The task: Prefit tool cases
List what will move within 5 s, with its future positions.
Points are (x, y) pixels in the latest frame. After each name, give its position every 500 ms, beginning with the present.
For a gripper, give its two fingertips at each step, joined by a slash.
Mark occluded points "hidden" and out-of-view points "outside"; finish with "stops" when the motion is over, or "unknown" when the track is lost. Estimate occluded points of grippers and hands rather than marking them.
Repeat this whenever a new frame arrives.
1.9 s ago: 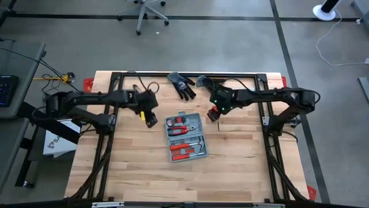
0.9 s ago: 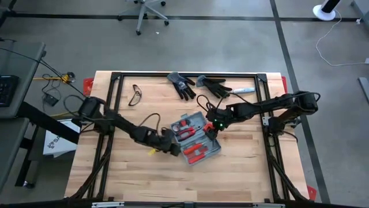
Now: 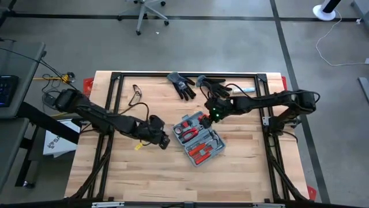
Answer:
red tape measure: (204, 120) (196, 117) (197, 118) (197, 118) (199, 119) (201, 119) (202, 119) (204, 118) stops
robot's right gripper: (201, 123)/(206, 120) (195, 121)/(200, 116) (197, 122)/(203, 117) (197, 121)/(203, 116) (197, 122)/(203, 117) (198, 123)/(205, 118) (199, 122)/(207, 116) (200, 117)/(205, 113) (199, 117)/(200, 117) (201, 120)/(201, 120) (202, 115)/(202, 115)

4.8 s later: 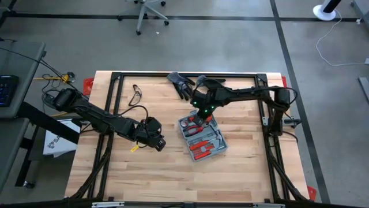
robot's left gripper: (161, 133)/(164, 136) (161, 133)/(164, 136) (161, 134)/(164, 137) (160, 137)/(163, 141) (160, 137)/(163, 140) (160, 137)/(163, 140) (160, 138)/(162, 141) stops
robot's right gripper: (200, 118)/(200, 118) (204, 118)/(204, 118) (197, 116)/(197, 116) (175, 118)/(175, 118) (187, 120)/(187, 120) (191, 122)/(191, 122) (191, 116)/(191, 116) (199, 108)/(199, 108) (199, 113)/(199, 113) stops

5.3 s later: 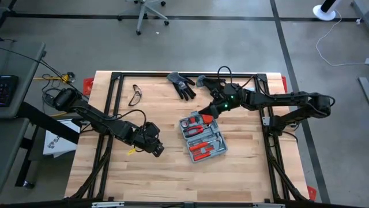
robot's left gripper: (159, 141)/(162, 144) (159, 141)/(162, 144) (159, 141)/(162, 144) (163, 135)/(166, 137) (175, 122)/(178, 125) (171, 105)/(174, 107) (176, 106)/(178, 109) (180, 110)/(182, 112) stops
robot's right gripper: (199, 113)/(199, 113) (199, 113)/(199, 113) (199, 113)/(199, 113) (200, 115)/(200, 115) (201, 114)/(201, 114) (201, 107)/(201, 107) (201, 106)/(201, 106) (196, 113)/(196, 113) (189, 125)/(189, 125) (188, 116)/(188, 116) (188, 124)/(188, 124)

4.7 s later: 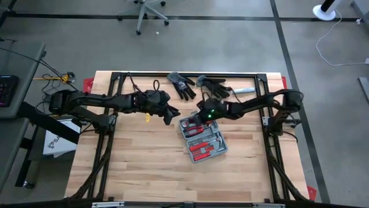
grey-blue tool case: (203, 136) (203, 136) (203, 136) (203, 136) (203, 137) (204, 138) (204, 138) (205, 140) (205, 141) stops
robot's left gripper: (178, 111)/(180, 113) (178, 110)/(180, 113) (183, 113)/(184, 115) (191, 108)/(192, 110) (189, 112)/(190, 114) (193, 112)/(193, 115) (194, 113)/(194, 116) (195, 116)/(195, 117) (194, 117)/(195, 119) (196, 121)/(196, 123) (196, 122)/(196, 123)
robot's right gripper: (188, 121)/(188, 121) (190, 117)/(190, 117) (216, 120)/(216, 120) (222, 136)/(222, 136) (228, 142)/(228, 142) stops

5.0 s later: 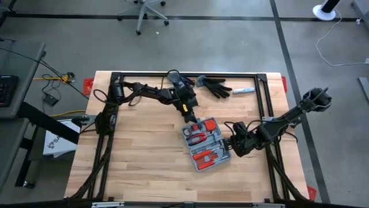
grey-blue tool case: (206, 144) (201, 136) (199, 132) (197, 129) (197, 129) (195, 124) (193, 122) (192, 120) (193, 122) (192, 123) (190, 125)
red tape measure: (210, 125) (206, 118) (204, 114) (204, 112) (205, 113) hidden hidden hidden hidden hidden hidden
robot's left gripper: (196, 122)/(196, 123) (194, 115)/(194, 115) (190, 106)/(190, 106) (192, 112)/(192, 112) (193, 116)/(193, 116) (197, 120)/(197, 120) (193, 127)/(193, 128) (191, 129)/(191, 130) (182, 120)/(182, 120) (178, 117)/(178, 117) (157, 115)/(157, 115)
robot's right gripper: (228, 141)/(228, 141) (229, 146)/(229, 146) (218, 149)/(218, 149) (213, 148)/(213, 148) (212, 145)/(212, 145) (208, 138)/(208, 138) (205, 134)/(205, 134) (201, 134)/(201, 134) (204, 118)/(204, 118) (204, 119)/(204, 119) (221, 115)/(221, 115)

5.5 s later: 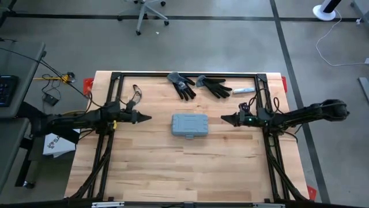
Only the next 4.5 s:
robot's left gripper: (152, 118)/(152, 118) (148, 107)/(148, 107) (148, 115)/(148, 115) stops
robot's right gripper: (221, 118)/(221, 118) (222, 118)/(222, 118) (221, 127)/(221, 127) (224, 134)/(224, 134) stops

